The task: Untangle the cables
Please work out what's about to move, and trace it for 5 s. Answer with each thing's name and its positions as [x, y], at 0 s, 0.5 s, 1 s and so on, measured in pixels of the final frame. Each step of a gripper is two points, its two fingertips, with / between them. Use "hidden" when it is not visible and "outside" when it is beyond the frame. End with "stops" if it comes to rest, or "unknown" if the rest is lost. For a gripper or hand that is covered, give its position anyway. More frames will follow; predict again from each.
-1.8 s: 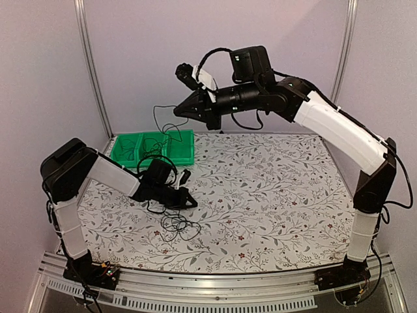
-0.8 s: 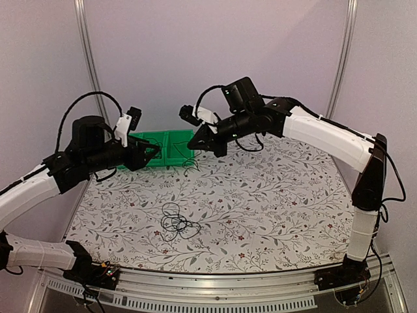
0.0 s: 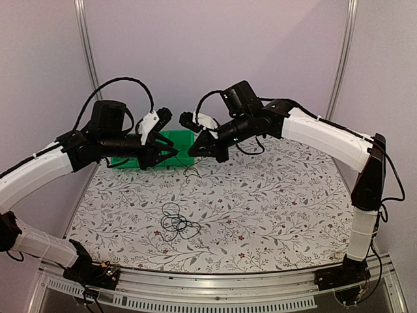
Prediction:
thin black cable: [188, 164] [188, 164] [186, 163] [172, 154] [155, 144] [153, 149] stops
thin black cable: [177, 222] [177, 222] [177, 222] [177, 222] [177, 222] [177, 222] [177, 222] [177, 222] [177, 222] [177, 222] [183, 214]
thin black cable: [179, 225] [179, 225] [179, 225] [179, 225] [179, 225] [179, 225] [179, 225] [179, 225] [179, 225] [179, 225] [185, 218]
robot's left gripper: [174, 146]/[177, 152] [176, 147]/[179, 153] [179, 150]/[179, 150] [155, 145]/[155, 145] [145, 129]/[145, 129] [146, 148]/[146, 148] [128, 128]/[138, 128] [143, 202]/[156, 203] [152, 232]/[161, 233] [160, 234]/[162, 234] [163, 197]/[163, 197]
robot's right gripper: [189, 155]/[189, 154] [189, 155]/[189, 154] [191, 161]/[193, 151] [218, 179]/[221, 168] [219, 180]/[222, 168] [224, 187]/[227, 175] [219, 190]/[220, 180] [207, 203]/[207, 193] [205, 202]/[205, 193] [205, 201]/[205, 192] [194, 203]/[193, 188]

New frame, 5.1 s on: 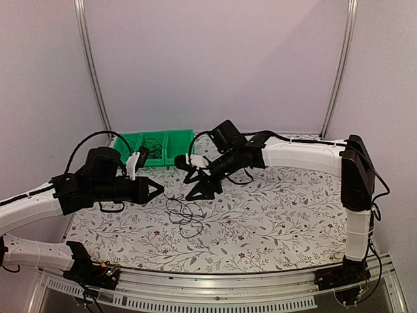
thin black cable: [184, 213] [183, 200] [174, 166] [163, 129] [145, 113] [65, 91] [135, 109] [140, 110] [159, 92] [163, 104] [169, 101]
thin black cable: [186, 217] [190, 211] [188, 208] [188, 206] stops
robot's left gripper: [163, 190]/[163, 190] [160, 159]/[160, 159] [143, 86]/[143, 86] [122, 44]/[123, 44] [95, 17]/[95, 17] outside [87, 21]/[87, 21] [131, 27]/[131, 27] [132, 15]/[132, 15] [149, 28]/[149, 28] [154, 36]/[154, 36]
robot's right gripper: [187, 200]/[185, 183] [167, 192]/[168, 181] [170, 188]/[170, 188] [177, 189]/[177, 188] [181, 193]/[182, 192] [185, 196]/[185, 195] [196, 179]/[200, 170] [219, 173]/[224, 162] [222, 179]/[228, 168] stops

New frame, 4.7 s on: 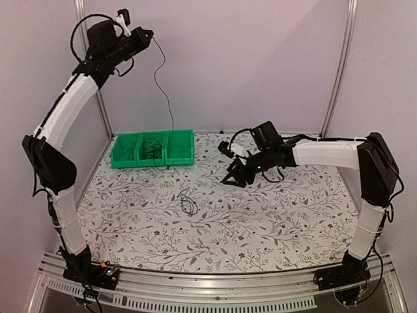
thin black cable: [164, 108] [172, 98] [180, 88] [180, 93] [179, 110] [178, 127] [179, 136] [181, 142] [182, 146] stops
robot's left gripper: [151, 34]/[151, 34] [155, 33]/[155, 33] [152, 14]/[152, 14] [156, 26]/[156, 26] [163, 55]/[163, 55] [156, 84]/[157, 84] [183, 98]/[183, 98] [183, 114]/[183, 114] [180, 131]/[180, 131] [169, 128]/[179, 127] [161, 127]/[172, 127]
robot's right gripper: [224, 182]/[229, 171] [223, 182]/[228, 171] [223, 182]/[228, 171] [223, 182]/[228, 171] [224, 184]/[229, 173] [224, 185]/[230, 174] [226, 191]/[231, 179] [229, 191]/[233, 180] [230, 195]/[235, 183] [225, 184]/[230, 172] [221, 178]/[226, 167]

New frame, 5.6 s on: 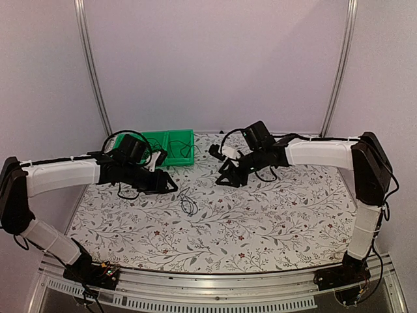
thin black cable: [188, 203] [188, 204] [188, 204] [188, 204] [189, 205] [189, 206] [189, 206] [189, 207] [193, 204] [196, 200] [189, 199]
robot's left gripper: [169, 190]/[177, 189] [174, 204]/[181, 202] [183, 209]/[185, 208] [183, 201]/[187, 200] [184, 200]/[192, 199] [185, 203]/[192, 204] [186, 202]/[191, 204] [189, 204]/[191, 205] [190, 191]/[190, 191] [191, 166]/[191, 166] [180, 174]/[180, 174]
robot's right gripper: [217, 184]/[220, 173] [201, 204]/[203, 196] [198, 202]/[200, 195] [198, 202]/[200, 195] [199, 204]/[201, 197] [199, 205]/[202, 198] [200, 207]/[203, 200] [200, 208]/[203, 200] [200, 206]/[202, 198] [198, 195]/[201, 183] [200, 201]/[203, 190]

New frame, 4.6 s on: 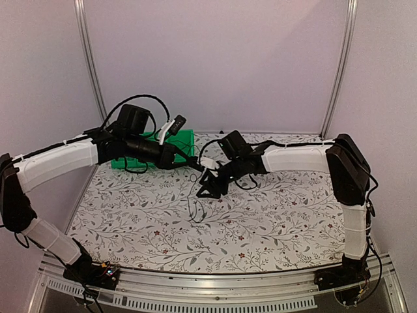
thin black cable: [195, 199] [187, 200] [170, 212] [168, 211] [166, 206] [165, 185] [185, 161] [239, 164] [217, 144] [193, 127] [191, 125]
robot's left gripper: [192, 162]/[192, 162] [173, 188]/[173, 188] [164, 201]/[164, 201] [159, 206]/[159, 206] [157, 202]/[157, 202] [105, 169]/[105, 169] [75, 142]/[75, 142] [84, 118]/[84, 118] [99, 140]/[106, 137] [97, 146]/[104, 142] [96, 155]/[103, 151]
robot's right gripper: [198, 196]/[201, 184] [200, 201]/[202, 190] [191, 209]/[194, 198] [177, 217]/[179, 208] [169, 216]/[169, 215] [220, 171]/[220, 171] [246, 170]/[246, 170] [252, 164]/[253, 164] [216, 117]/[216, 117] [200, 88]/[200, 88] [192, 84]/[192, 84]

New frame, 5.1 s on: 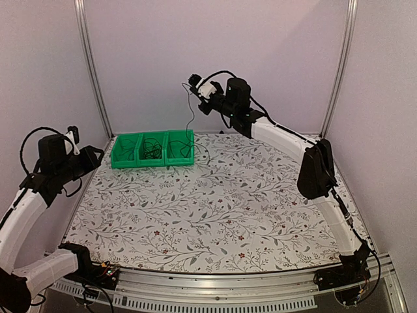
thin black cable: [193, 127] [185, 138] [183, 154] [182, 160] [174, 163] [174, 163] [174, 163] [174, 163] [174, 163] [176, 158] [180, 145]
robot's left gripper: [97, 156]/[103, 152] [98, 162]/[105, 158] [98, 167]/[104, 163] [105, 175]/[111, 170] [143, 185]/[152, 181] [152, 175]/[166, 169] [164, 165]/[168, 164] [161, 155]/[169, 152] [152, 170]/[161, 167] [162, 158]/[162, 158] [172, 137]/[172, 137]
robot's right gripper: [191, 89]/[192, 89] [189, 112]/[190, 111] [185, 149]/[185, 147] [180, 159]/[184, 147] [194, 163]/[198, 147] [234, 155]/[241, 139] [249, 154]/[257, 138] [249, 154]/[257, 139] [248, 158]/[255, 143] stops

